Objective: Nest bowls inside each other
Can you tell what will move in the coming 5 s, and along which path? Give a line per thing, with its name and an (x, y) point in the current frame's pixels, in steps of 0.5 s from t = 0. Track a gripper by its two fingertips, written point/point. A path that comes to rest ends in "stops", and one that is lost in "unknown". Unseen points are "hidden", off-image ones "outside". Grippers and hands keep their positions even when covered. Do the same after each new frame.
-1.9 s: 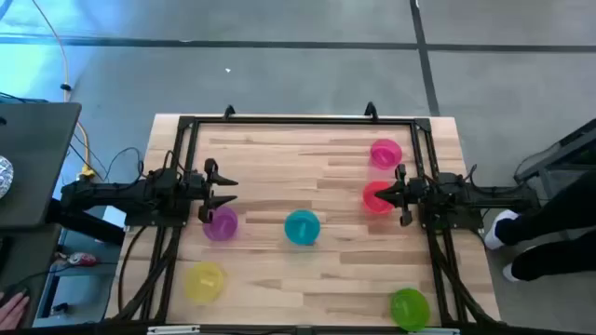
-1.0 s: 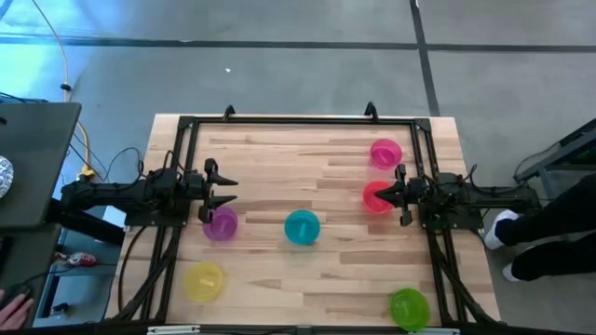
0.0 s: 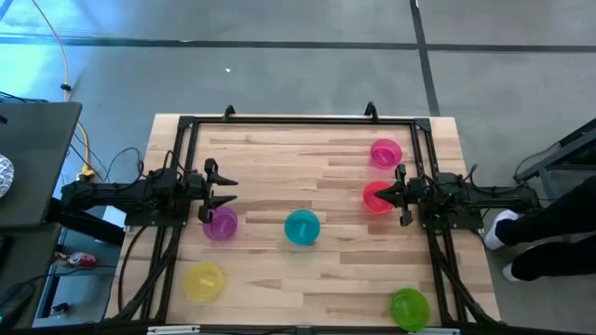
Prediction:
robot's left gripper: (238, 184)/(237, 196) (238, 184)/(237, 196) (238, 184)/(237, 196) (238, 184)/(237, 196) (238, 184)/(237, 196) (238, 184)/(237, 196) (238, 184)/(238, 196) (238, 183)/(238, 195) (238, 182)/(236, 193) (231, 173)/(228, 182) (229, 171)/(225, 179)
robot's right gripper: (374, 194)/(374, 194) (374, 194)/(374, 194) (374, 194)/(374, 194) (374, 194)/(374, 194) (374, 194)/(374, 194) (374, 194)/(374, 194) (374, 192)/(374, 192) (374, 189)/(374, 189) (374, 189)/(374, 189) (381, 182)/(381, 182) (396, 172)/(396, 172)

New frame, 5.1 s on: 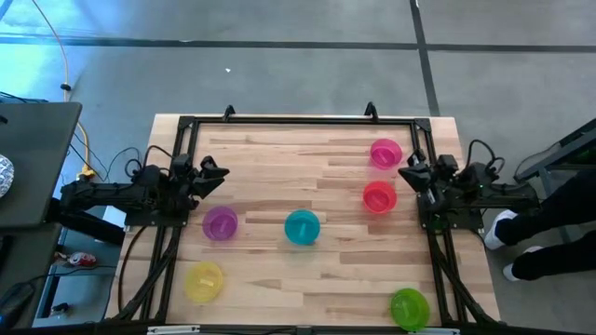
robot's left gripper: (229, 171)/(225, 179) (230, 171)/(227, 180) (225, 168)/(221, 178) (228, 171)/(224, 180) (229, 168)/(226, 176) (235, 174)/(233, 181) (237, 176)/(235, 183) (238, 179)/(236, 186) stops
robot's right gripper: (398, 170)/(398, 170) (391, 169)/(391, 169) (391, 168)/(391, 168) (397, 172)/(397, 172) (391, 172)/(391, 172) (398, 169)/(398, 169) (396, 179)/(396, 179) (390, 184)/(390, 184) (376, 193)/(376, 188) (380, 191)/(382, 179) (398, 189)/(404, 180)

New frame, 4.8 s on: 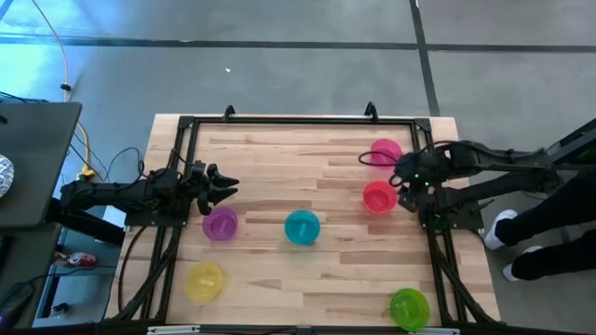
red bowl: (379, 197) (379, 197) (379, 197) (379, 197) (379, 197) (379, 197) (379, 197) (379, 197) (374, 198) (369, 199) (364, 200)
robot's right gripper: (398, 193)/(402, 182) (395, 181)/(404, 175) (389, 194)/(397, 186) (390, 189)/(397, 184) (387, 184)/(392, 179) (385, 185)/(390, 180) (384, 187)/(388, 181) (381, 186)/(385, 182) (380, 186)/(380, 185) (377, 189)/(377, 189) (371, 185)/(371, 185)

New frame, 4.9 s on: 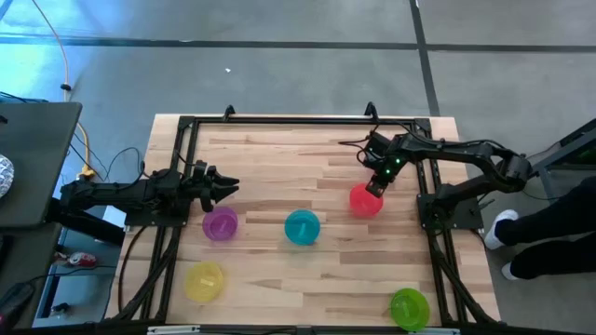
red bowl: (366, 200) (357, 197) (347, 195) (329, 205) (308, 221) (302, 228) stops
robot's right gripper: (373, 188)/(373, 188) (368, 175)/(368, 175) (362, 181)/(362, 181) (345, 200)/(345, 200) (319, 208)/(319, 208) (314, 214)/(314, 214) (313, 212)/(316, 210) (324, 208)/(328, 203) (338, 184)/(342, 179) (349, 156)/(354, 152) (370, 139)/(375, 135)

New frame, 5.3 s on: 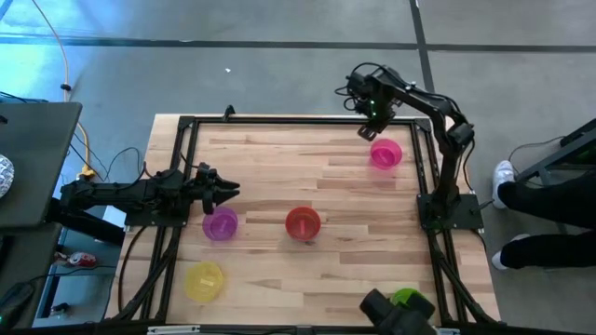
robot's right gripper: (380, 134)/(384, 129) (381, 130)/(385, 127) (391, 151)/(396, 149) (392, 140)/(398, 139) (394, 145)/(399, 144) (397, 142)/(401, 139) (395, 147)/(399, 144) (395, 146)/(399, 143) (395, 147)/(399, 144) (394, 150)/(397, 147) (395, 152)/(396, 151)

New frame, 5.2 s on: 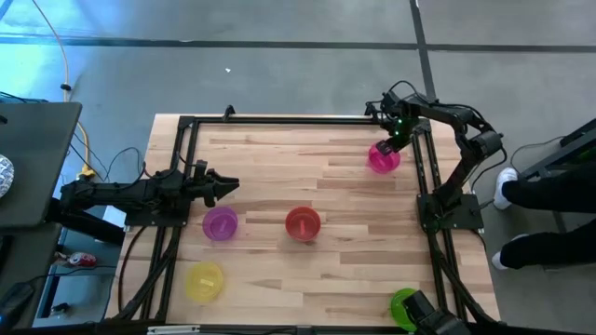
pink bowl: (384, 157) (376, 156) (356, 157) (340, 160) (332, 175) (321, 191) (307, 210) (303, 220) stops
robot's right gripper: (395, 153)/(395, 153) (389, 150)/(389, 150) (368, 151)/(368, 151) (353, 152)/(353, 152) (348, 168)/(348, 168) (335, 187)/(335, 187) (323, 205)/(323, 205) (318, 215)/(318, 215) stops

